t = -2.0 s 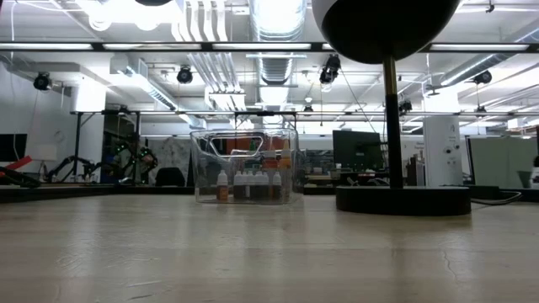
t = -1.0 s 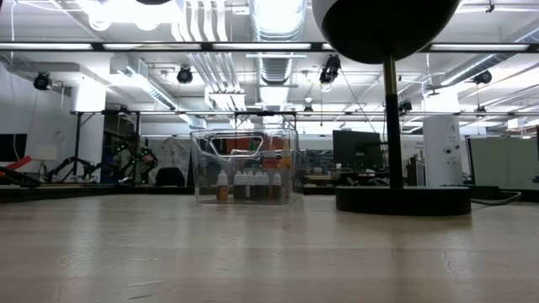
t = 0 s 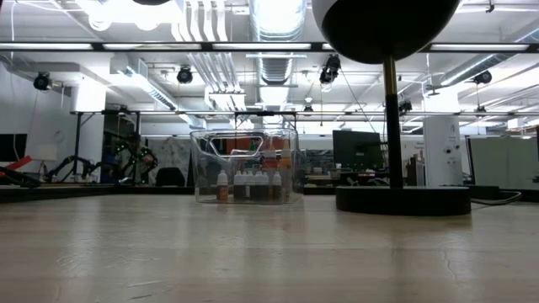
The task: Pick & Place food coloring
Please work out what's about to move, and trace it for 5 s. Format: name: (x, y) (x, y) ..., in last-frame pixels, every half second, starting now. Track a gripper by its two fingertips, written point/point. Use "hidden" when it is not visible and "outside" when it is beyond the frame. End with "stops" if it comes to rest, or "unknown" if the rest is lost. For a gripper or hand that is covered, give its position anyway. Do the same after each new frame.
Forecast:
robot's left gripper: outside outside outside outside outside (241, 17)/outside outside stops

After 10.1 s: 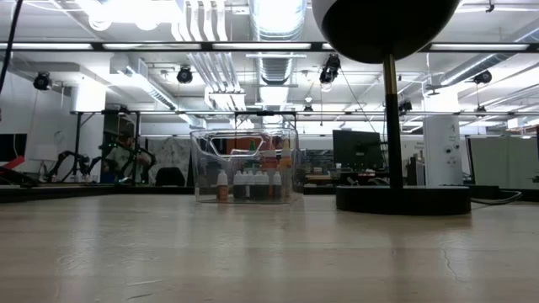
dark food coloring bottle: hidden hidden hidden hidden hidden hidden hidden (248, 23) (245, 67) (227, 86) (202, 106)
robot's left gripper: outside outside outside outside outside outside outside (244, 23)/(242, 24) (242, 67)/(240, 68) (225, 78)/(223, 79) (202, 93)/(199, 95)

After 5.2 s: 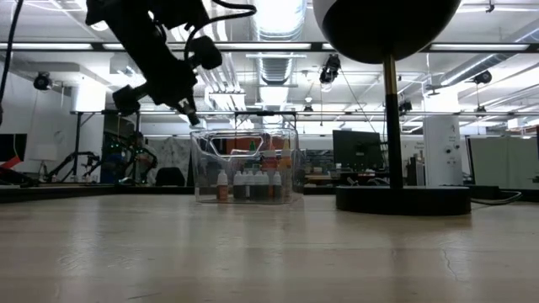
dark food coloring bottle: (191, 114) (201, 121) (215, 124) (237, 140) (236, 163) (234, 175) (231, 182) stops
robot's left gripper: (193, 109)/(190, 111) (201, 119)/(198, 120) (217, 124)/(214, 125) (239, 135)/(236, 136) (236, 159)/(233, 160) (232, 170)/(229, 171) (233, 169)/(226, 171) (233, 160)/(226, 163) (233, 117)/(230, 120) (212, 49)/(214, 48) outside

